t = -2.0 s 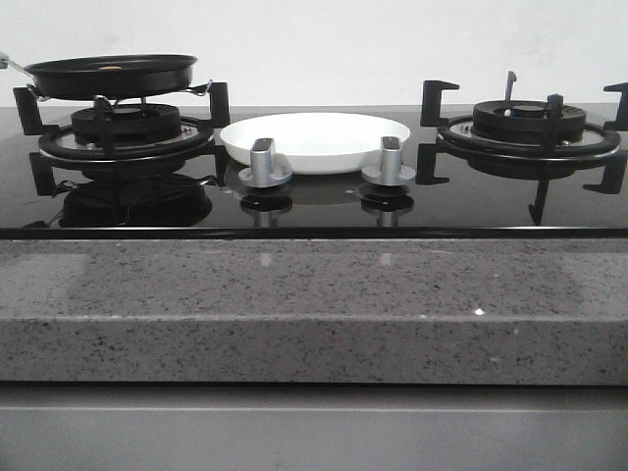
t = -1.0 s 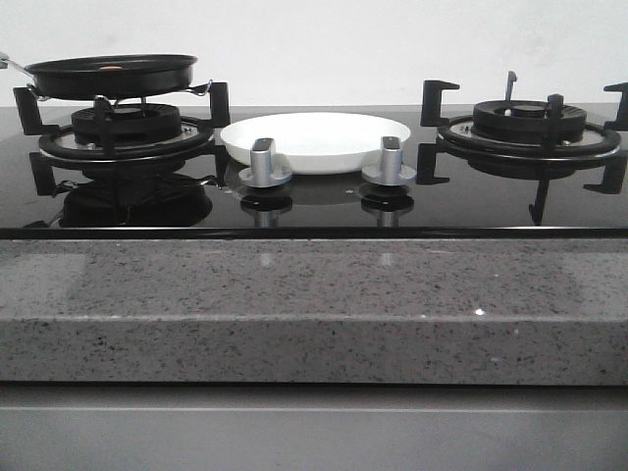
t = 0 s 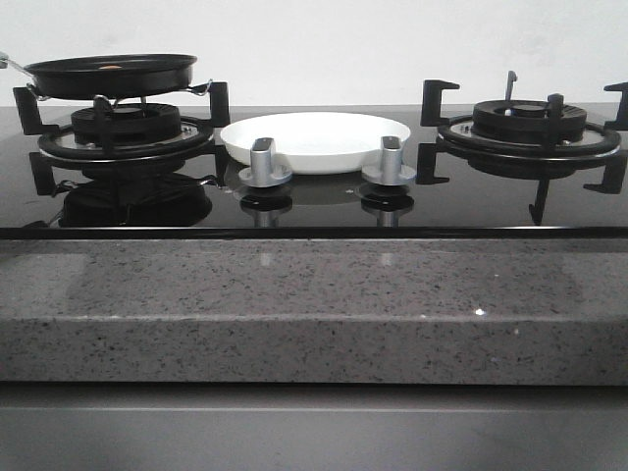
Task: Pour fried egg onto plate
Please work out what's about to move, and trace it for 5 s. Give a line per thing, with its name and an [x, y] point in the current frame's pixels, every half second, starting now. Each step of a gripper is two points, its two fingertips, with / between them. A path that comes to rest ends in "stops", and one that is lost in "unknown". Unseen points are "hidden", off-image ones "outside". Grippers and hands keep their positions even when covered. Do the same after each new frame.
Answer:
white plate: [315, 142] [315, 142] [315, 142] [315, 142] [315, 142] [315, 142] [315, 142] [315, 142] [317, 125] [309, 50] [287, 47]
robot's right gripper: outside outside outside outside [519, 30]/[596, 35] [416, 66]/[463, 71] [402, 107]/[440, 108] [392, 134]/[418, 134] [392, 120]/[395, 120] [400, 6]/[403, 7] [405, 46]/[408, 47]

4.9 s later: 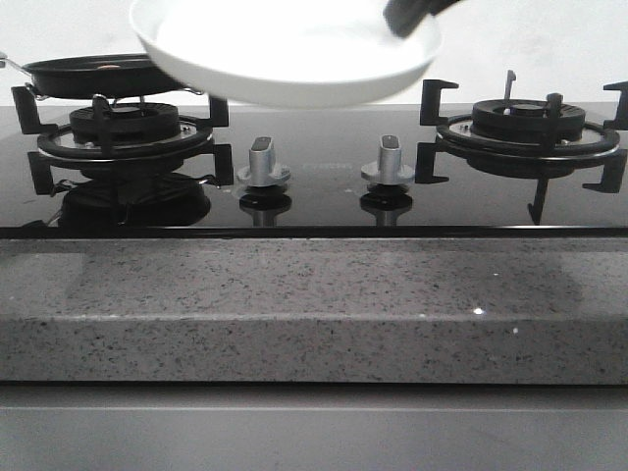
white plate: [286, 41] [297, 79] [309, 117] [319, 147] stops
black frying pan: [109, 76] [109, 76] [109, 76] [109, 76] [109, 76] [109, 76] [109, 76] [107, 68] [96, 23] [202, 10] [267, 0]
fried egg: [108, 75] [108, 75] [108, 75] [108, 75] [108, 75] [108, 75] [108, 75] [102, 69] [77, 20] [180, 13] [272, 12]
robot's right gripper: [402, 25]/[405, 27] [413, 103]/[416, 103] stops

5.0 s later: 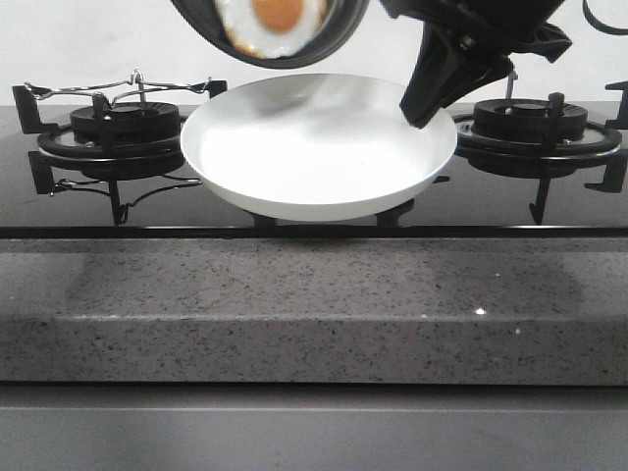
black frying pan: [267, 0] [263, 3] [255, 1] [177, 4] [102, 24] [128, 73] stops
fried egg: [272, 12] [312, 109] [328, 148] stops

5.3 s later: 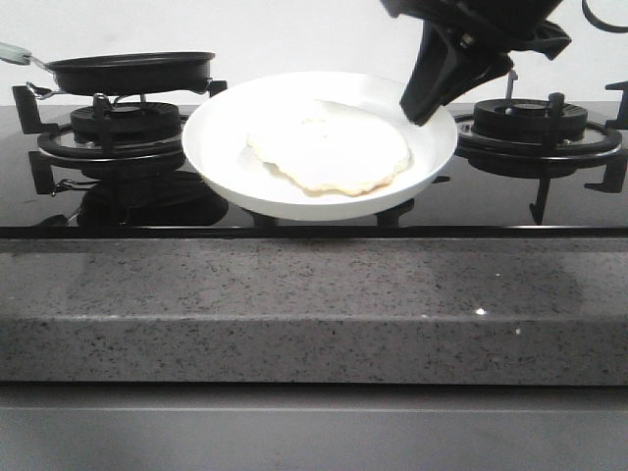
white plate: [320, 146] [336, 40] [313, 109] [310, 136] stops
fried egg: [329, 146] [339, 39] [314, 110] [309, 130] stops
robot's right gripper: [414, 101]/[417, 101] [422, 8]/[425, 9] [389, 96]/[392, 96] [388, 116]/[398, 119] [401, 12]/[432, 22] outside outside outside stops

